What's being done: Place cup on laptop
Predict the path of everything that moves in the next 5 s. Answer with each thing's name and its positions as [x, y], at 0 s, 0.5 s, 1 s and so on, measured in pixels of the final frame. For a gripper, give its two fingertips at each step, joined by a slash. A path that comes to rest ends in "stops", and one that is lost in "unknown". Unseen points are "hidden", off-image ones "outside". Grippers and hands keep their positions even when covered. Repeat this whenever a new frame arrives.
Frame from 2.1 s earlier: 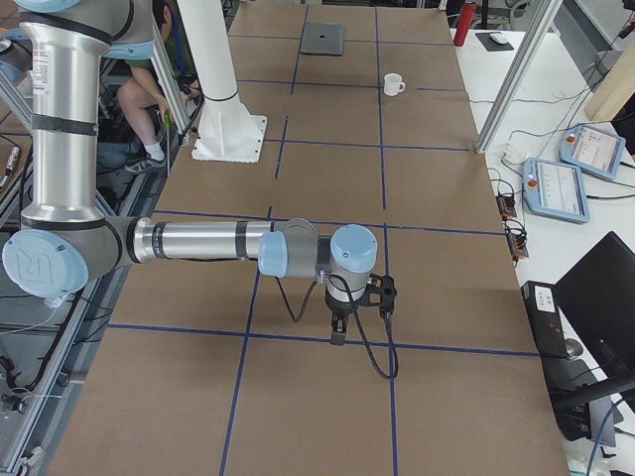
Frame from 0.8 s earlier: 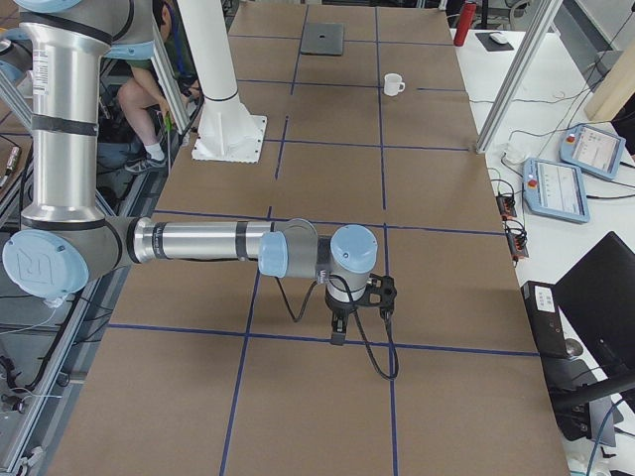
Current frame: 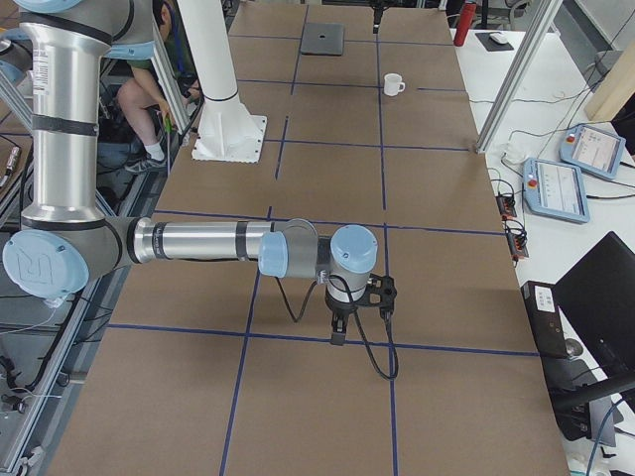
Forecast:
white mug: [393, 84] [393, 84] [393, 84] [393, 84] [393, 84] [393, 84] [393, 84] [385, 71] [371, 49] [357, 28] [342, 18]
robot's left gripper: [376, 28]/[374, 35] [391, 42]/[391, 52] [406, 59]/[406, 69] [409, 73]/[409, 83] [405, 81]/[404, 92] [401, 86]/[400, 96] [401, 91]/[400, 95] [410, 79]/[410, 81] [406, 52]/[406, 53] [374, 29]/[374, 31] [349, 22]/[349, 23]

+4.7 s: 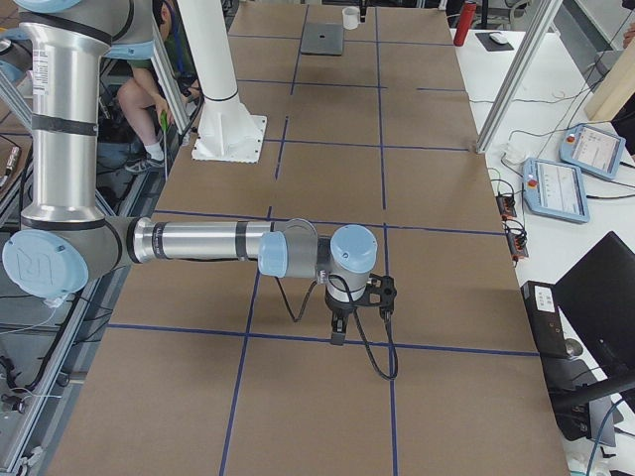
white mug: [351, 18] [335, 18] [332, 20] [331, 22] [330, 24] [328, 27] stops
robot's left gripper: [362, 23]/[361, 25] [343, 23]/[343, 25] [340, 27]/[340, 28] [339, 28]/[340, 30] [338, 29]/[339, 30] [336, 30]/[337, 32] [334, 30]/[335, 35] [340, 25]/[339, 31] [353, 16]/[351, 23] [368, 6]/[364, 14] outside/[362, 2]

